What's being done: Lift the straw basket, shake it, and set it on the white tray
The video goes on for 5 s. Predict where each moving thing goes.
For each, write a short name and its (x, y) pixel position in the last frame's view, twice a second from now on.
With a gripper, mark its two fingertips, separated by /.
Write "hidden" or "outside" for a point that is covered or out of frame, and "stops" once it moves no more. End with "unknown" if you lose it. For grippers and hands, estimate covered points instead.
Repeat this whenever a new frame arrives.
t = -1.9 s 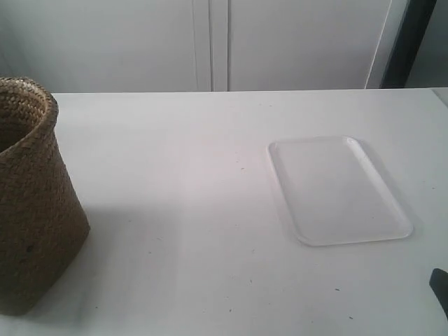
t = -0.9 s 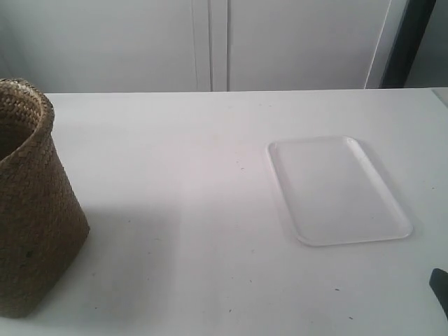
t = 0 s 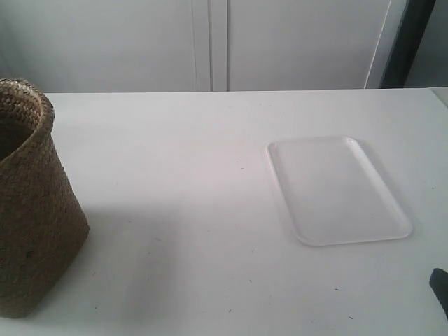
woven straw basket: (20, 199) (20, 199) (20, 199) (23, 195) (25, 191) (29, 188) (34, 183) (41, 177) (43, 175) (43, 175) (47, 173)
robot's right gripper: (420, 301)/outside (420, 301)/outside (420, 301)/outside (423, 299)/outside outside outside outside (391, 156)/(391, 156) (270, 101)/(294, 101) (202, 119)/(254, 109) (76, 129)/(142, 124)

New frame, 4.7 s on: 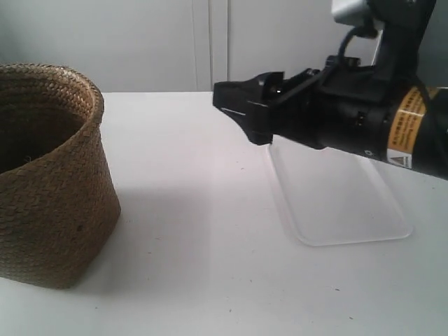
woven straw basket: (43, 175) (49, 172) (64, 165) (89, 158) (130, 213) (143, 220) (199, 203) (165, 133) (227, 147) (184, 172) (187, 228)
pile of red cylinders: hidden hidden hidden (101, 208) (136, 236) (158, 252) (225, 241) (174, 165) (228, 158) (202, 173) (203, 234)
robot's left gripper: outside outside outside outside/(14, 76) outside outside (76, 79)/(90, 80) outside outside/(39, 4) (12, 116)/(36, 121) (10, 110)/(34, 115)
robot's right gripper: (165, 126)/(221, 114) (44, 118)/(109, 119) (34, 145)/(89, 147) (67, 126)/(95, 122) (201, 215)/(225, 200) (216, 233)/(242, 214) (247, 189)/(274, 171) (211, 128)/(243, 111) (288, 119)/(319, 103) (239, 237)/(265, 219) (244, 226)/(271, 207)

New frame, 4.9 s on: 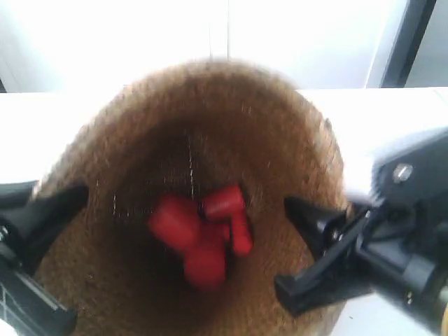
woven straw basket: (188, 228) (183, 231) (179, 234) (183, 233) (184, 207) (232, 125) (297, 100) (325, 106) (337, 114) (344, 118) (351, 121)
pile of red cylinders: (203, 232) (201, 239) (199, 245) (201, 244) (199, 225) (239, 166) (310, 158) (336, 167) (335, 172) (338, 172) hidden
robot's left gripper: (21, 138)/(44, 144) (17, 134)/(40, 140) outside/(4, 75) outside/(20, 101) (11, 113)/(33, 116) outside outside (198, 19)/(217, 20) (249, 40)/(265, 41) (266, 63)/(282, 63) (249, 58)/(292, 58)
robot's right gripper: (257, 242)/(282, 224) (244, 238)/(270, 220) (234, 214)/(262, 196) (236, 219)/(263, 201) (251, 230)/(277, 214) (373, 61)/(411, 60) (425, 31)/outside (419, 73)/outside (423, 79)/outside (418, 90)/(444, 87) (403, 91)/outside

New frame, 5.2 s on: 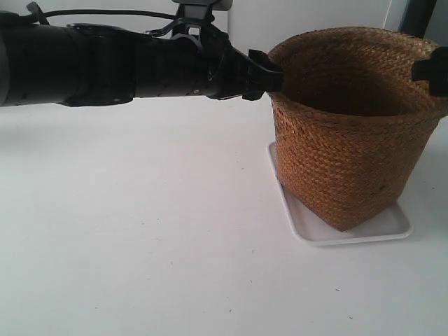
robot's left gripper: (250, 49)/(295, 48) outside outside outside outside outside/(25, 281) outside outside stops
robot's right gripper: (397, 86)/outside (403, 7)/outside outside outside outside outside outside outside outside outside (418, 264)/outside

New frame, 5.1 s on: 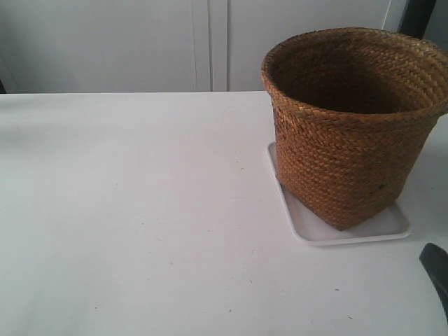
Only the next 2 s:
robot's right gripper: (410, 279)/outside (420, 296)/outside (418, 302)/outside stops

